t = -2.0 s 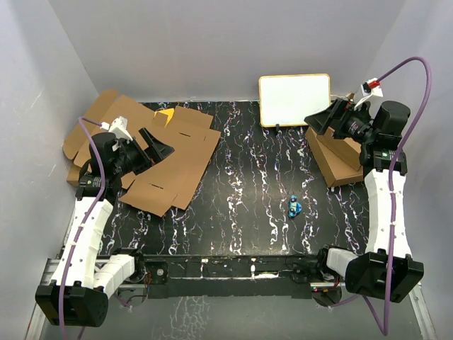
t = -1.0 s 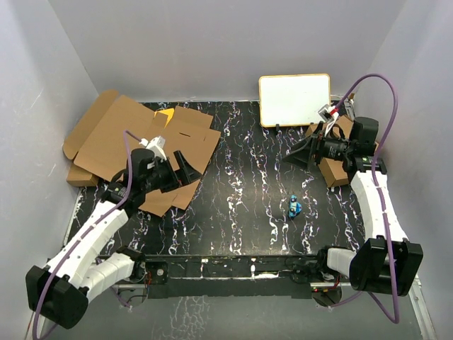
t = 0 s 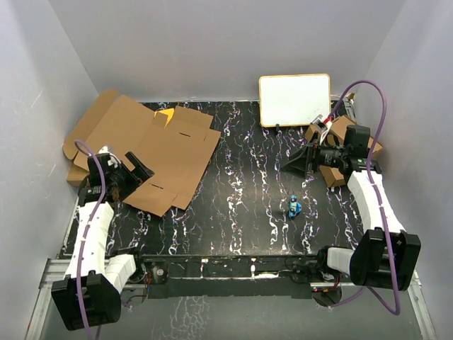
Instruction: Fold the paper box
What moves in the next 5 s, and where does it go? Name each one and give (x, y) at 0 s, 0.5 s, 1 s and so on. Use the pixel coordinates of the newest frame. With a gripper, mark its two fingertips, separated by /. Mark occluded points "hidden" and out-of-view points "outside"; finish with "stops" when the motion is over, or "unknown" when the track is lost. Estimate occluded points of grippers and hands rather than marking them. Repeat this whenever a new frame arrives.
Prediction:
flat brown cardboard box blank: (144, 151) (144, 151) (145, 151) (151, 151) (176, 155) (199, 160) (213, 164) (223, 166) (228, 170) stops
robot's left gripper: (135, 188)/(152, 172) (131, 205)/(146, 186) (140, 210)/(148, 197) (148, 200)/(149, 199) (156, 193)/(156, 193) (173, 197)/(174, 196) (183, 199)/(184, 198) (190, 200)/(191, 200) (194, 206)/(197, 203) (173, 197)/(192, 188) (156, 177)/(174, 166)
robot's right gripper: (280, 167)/(288, 157) (278, 170)/(284, 162) (278, 171)/(284, 162) (278, 171)/(284, 162) (277, 171)/(282, 164) (276, 173)/(282, 169) (283, 169)/(292, 165) (285, 170)/(294, 166) stops

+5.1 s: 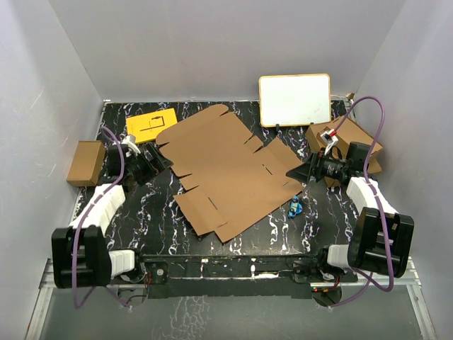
flat brown cardboard box blank: (227, 172) (227, 172) (227, 172) (225, 171) (221, 166) (218, 157) (219, 155) (220, 154) (220, 154) stops
robot's left gripper: (156, 174)/(172, 163) (162, 169)/(171, 157) (167, 159)/(171, 152) (169, 155)/(170, 154) (163, 136)/(163, 136) (161, 131)/(161, 131) stops
robot's right gripper: (287, 172)/(295, 168) (287, 173)/(296, 169) (287, 174)/(295, 170) (287, 174)/(295, 170) (290, 168)/(298, 161) (292, 161)/(303, 153) (280, 155)/(291, 147) (274, 147)/(284, 140) (273, 146)/(280, 141) (275, 151)/(276, 150) (281, 145)/(281, 145)

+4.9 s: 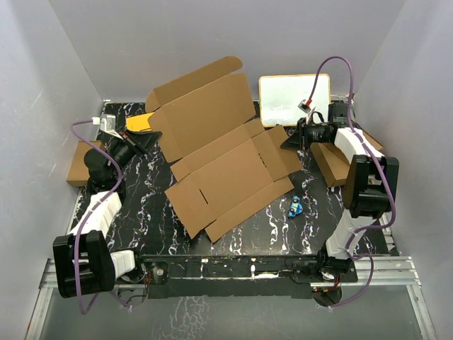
flat brown cardboard box blank: (222, 152) (223, 151) (225, 154) (225, 156) (224, 158) (227, 159) (229, 161) (229, 158) stops
robot's left gripper: (161, 131)/(161, 131) (159, 136)/(164, 137) (161, 132)/(163, 133) (164, 130)/(164, 130) (165, 126)/(166, 126) (169, 126)/(170, 127) (172, 128)/(173, 129) (172, 126)/(173, 127) (152, 101)/(167, 114) (152, 91)/(168, 104) (176, 95)/(185, 105)
robot's right gripper: (280, 145)/(281, 145) (284, 143)/(285, 143) (285, 145)/(286, 145) (286, 144)/(287, 142) (280, 125)/(288, 110) (267, 117)/(271, 102) (262, 109)/(263, 99) (261, 106)/(261, 105) (263, 102)/(263, 101) stops

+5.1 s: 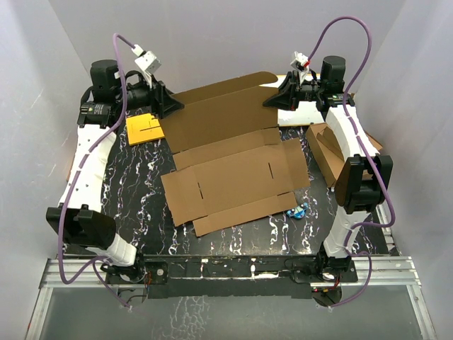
flat brown cardboard box blank: (229, 155) (230, 155) (230, 157) (229, 158) (229, 158) (230, 158) (224, 162) (222, 157) (223, 153) (221, 137) (221, 134)
robot's left gripper: (177, 97)/(185, 105) (183, 106)/(184, 107) (183, 107)/(183, 107) (177, 109)/(180, 113) (178, 109)/(180, 112) (180, 114)/(181, 115) (178, 121)/(178, 122) (174, 116)/(175, 117) (174, 115)/(175, 116) (171, 97)/(172, 98) (175, 110)/(175, 111)
robot's right gripper: (263, 103)/(263, 102) (263, 103)/(263, 102) (262, 105)/(263, 100) (262, 105)/(262, 104) (262, 105)/(262, 104) (262, 105)/(262, 104) (265, 117)/(268, 102) (283, 145)/(293, 135) (283, 145)/(286, 142) (283, 128)/(283, 127) (280, 131)/(281, 130)

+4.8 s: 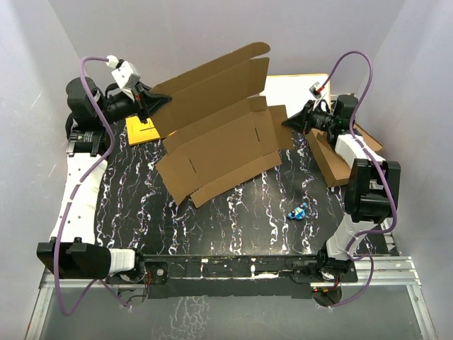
flat brown cardboard box blank: (220, 125) (222, 147) (223, 145) (223, 141) (219, 124) (218, 127) (220, 143) (222, 151) (222, 151) (222, 129) (225, 138)
robot's left gripper: (172, 96)/(172, 97) (177, 117)/(177, 118) (175, 110)/(176, 111) (175, 104)/(175, 105) (171, 79)/(172, 80) (176, 96)/(176, 97) (176, 107)/(176, 108) (176, 112)/(176, 113) (175, 110)/(176, 111) (173, 94)/(174, 95) (184, 104)/(185, 105)
robot's right gripper: (283, 122)/(283, 122) (280, 135)/(280, 135) (282, 134)/(284, 132) (283, 129)/(283, 128) (283, 105)/(283, 104) (278, 116)/(279, 116) (281, 128)/(285, 123) (268, 135)/(274, 120) (263, 132)/(266, 127) (263, 111)/(264, 110) (262, 126)/(262, 125)

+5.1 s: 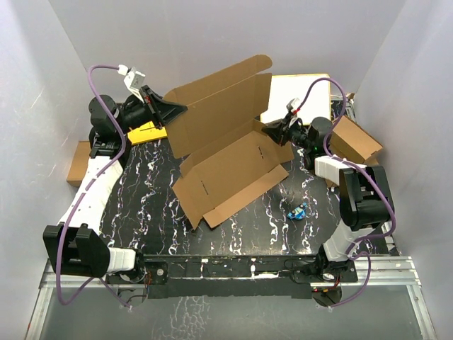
flat brown cardboard box blank: (226, 140) (226, 145) (226, 141) (227, 134) (227, 141) (227, 147) (224, 141) (229, 135) (239, 140) (237, 138) (237, 144)
robot's left gripper: (186, 106)/(187, 106) (186, 105)/(186, 105) (188, 96)/(188, 97) (182, 96)/(183, 96) (179, 99)/(180, 99) (171, 111)/(172, 110) (163, 117)/(163, 117) (172, 114)/(172, 114) (191, 117)/(191, 117) (187, 114)/(188, 114) (185, 110)/(186, 110)
robot's right gripper: (262, 128)/(263, 127) (265, 134)/(266, 134) (262, 123)/(263, 123) (263, 119)/(263, 118) (267, 126)/(267, 125) (270, 133)/(279, 124) (255, 140)/(259, 142) (243, 142)/(247, 150) (241, 139)/(246, 148) (285, 130)/(292, 127) (285, 130)/(292, 111)

